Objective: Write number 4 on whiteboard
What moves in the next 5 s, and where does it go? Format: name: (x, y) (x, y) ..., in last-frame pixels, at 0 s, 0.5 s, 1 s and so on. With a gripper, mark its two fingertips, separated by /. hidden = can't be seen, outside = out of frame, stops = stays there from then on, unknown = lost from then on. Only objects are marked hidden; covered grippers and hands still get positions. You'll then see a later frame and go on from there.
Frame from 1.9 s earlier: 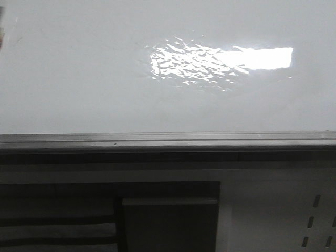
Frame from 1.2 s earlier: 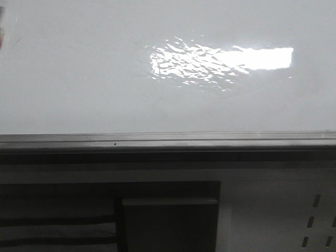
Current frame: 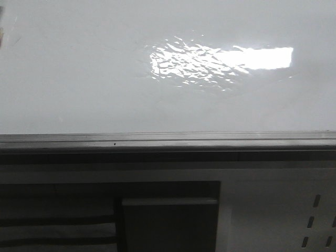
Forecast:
tape-wrapped marker: (1, 36) (1, 36) (1, 36) (1, 36) (1, 36) (1, 36) (1, 35) (1, 34) (18, 18) (94, 3) (169, 4)
robot's left gripper: outside outside outside outside outside outside outside outside outside/(2, 23) (100, 3)/(100, 5) outside

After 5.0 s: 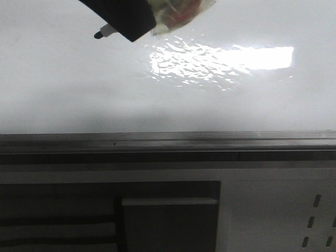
tape-wrapped marker: (169, 4) (191, 3) (212, 2) (234, 1) (321, 24) (306, 7) (237, 27) (219, 50) (236, 26) (245, 15) (251, 9)
robot's right gripper: outside outside outside outside outside outside (256, 14)/(262, 16) (229, 49)/(235, 49) (279, 28)/(284, 29) (246, 66)/(251, 66) outside

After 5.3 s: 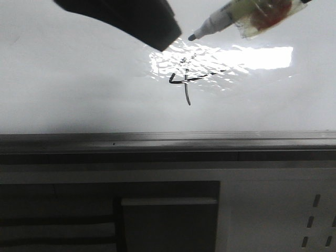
tape-wrapped marker: (258, 4) (259, 6) (259, 4) (232, 8) (92, 6) (8, 11) (4, 26) (2, 35) stops
robot's left gripper: outside/(192, 6) outside/(254, 8) outside/(251, 4) outside/(251, 2) outside outside outside outside outside stops

